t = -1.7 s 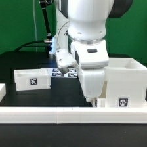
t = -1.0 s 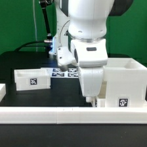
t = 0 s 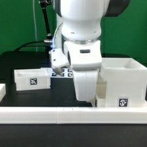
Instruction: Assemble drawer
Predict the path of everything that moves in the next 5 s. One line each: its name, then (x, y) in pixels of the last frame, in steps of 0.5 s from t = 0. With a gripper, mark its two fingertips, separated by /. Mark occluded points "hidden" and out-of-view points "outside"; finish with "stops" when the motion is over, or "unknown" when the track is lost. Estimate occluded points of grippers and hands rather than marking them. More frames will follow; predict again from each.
white drawer with knob: (107, 97) (109, 97) (111, 97) stops
gripper: (82, 99)/(79, 83) (87, 99)/(84, 84) (70, 94)/(68, 79) (61, 74)/(61, 64) (58, 70)/(59, 62) (49, 69)/(52, 62) (43, 68)/(52, 61) (32, 67)/(49, 63) (32, 67)/(51, 64) (36, 74)/(56, 72) (37, 81)/(56, 79)

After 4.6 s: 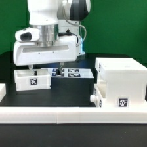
white drawer with knob: (33, 79) (33, 79) (33, 79) (34, 79) (45, 75) (49, 72) (54, 73) (60, 72) (65, 73) (70, 76) (75, 80)
gripper: (36, 76)/(56, 74) (37, 81)/(56, 79) (44, 80)/(50, 80) (46, 80)/(47, 80) (58, 74)/(59, 74) (62, 72)/(63, 72) (59, 71)/(60, 71) (59, 71)/(59, 70) (62, 71)/(62, 70) (62, 73)/(62, 73) (66, 77)/(66, 77)

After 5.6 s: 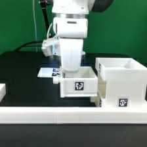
white drawer with knob: (78, 82) (83, 84) (85, 84) (89, 84) (90, 84) (94, 84) (94, 84) (94, 84) (96, 84) (102, 84) (113, 83)
gripper: (68, 79)/(68, 78) (73, 80)/(73, 79) (74, 81)/(74, 81) (78, 81)/(78, 81) (81, 81)/(81, 81) (82, 81)/(82, 80) (82, 71)/(81, 66) (67, 56)/(66, 52) (58, 73)/(58, 66) (69, 87)/(68, 77) (86, 88)/(84, 78)

